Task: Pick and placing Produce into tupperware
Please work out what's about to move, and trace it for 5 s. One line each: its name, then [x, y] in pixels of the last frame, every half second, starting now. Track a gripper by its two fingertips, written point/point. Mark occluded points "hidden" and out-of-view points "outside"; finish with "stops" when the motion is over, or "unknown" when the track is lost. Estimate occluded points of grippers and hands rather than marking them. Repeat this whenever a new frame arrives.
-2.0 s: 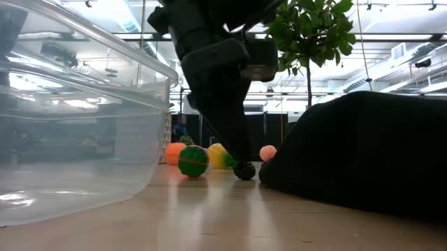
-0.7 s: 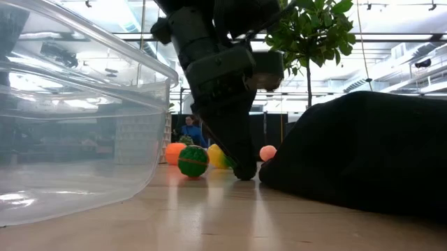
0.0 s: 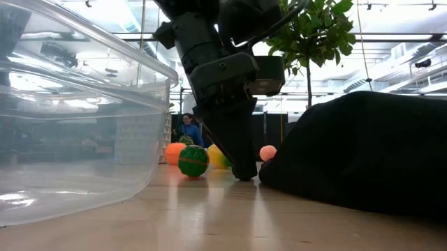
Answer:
dark toy blackberry: [244, 171] [256, 82] [162, 26] [134, 20] [122, 55] [24, 152] hidden hidden hidden hidden hidden
robot's left gripper: [251, 179]/[253, 178] [261, 88]/[259, 79] [164, 27]/[146, 1] [137, 23]/outside [147, 54]/[116, 27] [162, 69]/[139, 52] [255, 61]/[253, 49] outside outside [230, 11]/[230, 4] [178, 59]/[180, 56]

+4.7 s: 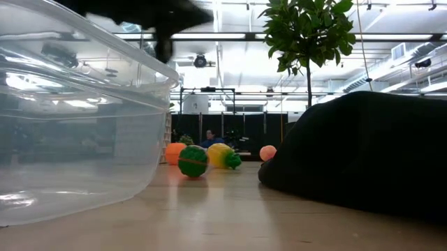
red toy vegetable with green top: [193, 161] [193, 161] [193, 161] [193, 161] [193, 161] [172, 161] [176, 161] [175, 161] [171, 161] [179, 133] [192, 13]
robot's left gripper: [214, 22]/[214, 20] [188, 57]/[197, 44] [178, 114]/[212, 83] [169, 131]/[208, 107] [166, 158]/[207, 139] [172, 170]/[213, 150] [168, 172]/[208, 149] [158, 175]/[191, 151] [157, 175]/[185, 156] [170, 164]/[191, 147] [191, 7]/outside

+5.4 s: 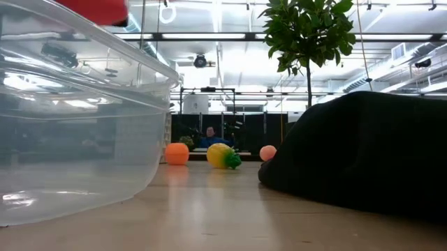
red toy vegetable with green top: [80, 3] [38, 36] [48, 80] [58, 123] [71, 156] [86, 156] [94, 160] stops
robot's left gripper: [75, 30]/outside [61, 59]/[9, 32] [101, 72]/[59, 60] [94, 84]/[44, 69] [93, 86]/[35, 68] [118, 85]/[77, 70] [210, 51]/[189, 44] [231, 111]/[211, 115] [232, 128]/[207, 132] [236, 134]/[211, 140] [239, 149]/[214, 157]

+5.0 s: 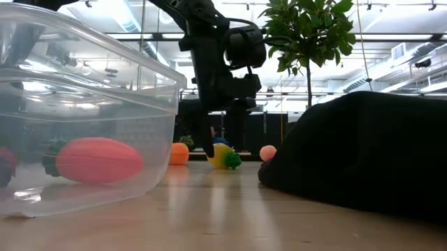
yellow toy pineapple: [223, 157] [223, 157] [223, 156] [224, 156] [220, 116] [162, 51] [110, 2] [81, 24] [58, 76] [54, 84] [57, 94]
robot's left gripper: [239, 149]/[214, 157] [238, 150]/[213, 157] [230, 162]/[204, 168] [226, 162]/[209, 167] [221, 124]/[201, 124] [184, 48]/[159, 18] [78, 15]/outside [85, 76]/[7, 48] [72, 106]/outside [83, 107]/outside [78, 106]/outside

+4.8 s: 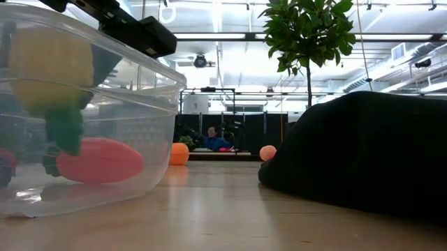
red toy vegetable with green top: [95, 160] [101, 161] [108, 161] [114, 161] stops
yellow toy pineapple: [54, 84] [62, 109] [69, 134] [77, 159] stops
robot's left gripper: [75, 105]/outside [85, 108]/outside [162, 60]/[137, 37] [196, 52]/[192, 43] [223, 42]/[219, 28] outside outside outside outside outside outside
robot's right gripper: outside outside outside outside outside outside outside outside outside [239, 32]/[240, 35] [190, 85]/[192, 86]

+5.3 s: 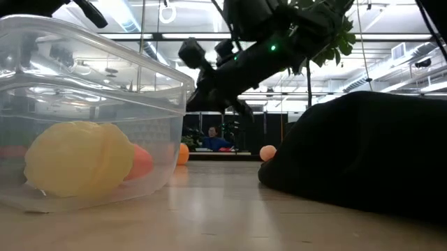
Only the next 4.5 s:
robot's right gripper: [182, 109]/[184, 110] [186, 138]/[188, 138] [185, 141]/[199, 143] [173, 134]/[193, 137] [171, 142]/[191, 140] [172, 146]/[193, 145] [171, 145]/[192, 145] [167, 139]/[188, 139] [168, 149]/[189, 149] [166, 147]/[186, 148]

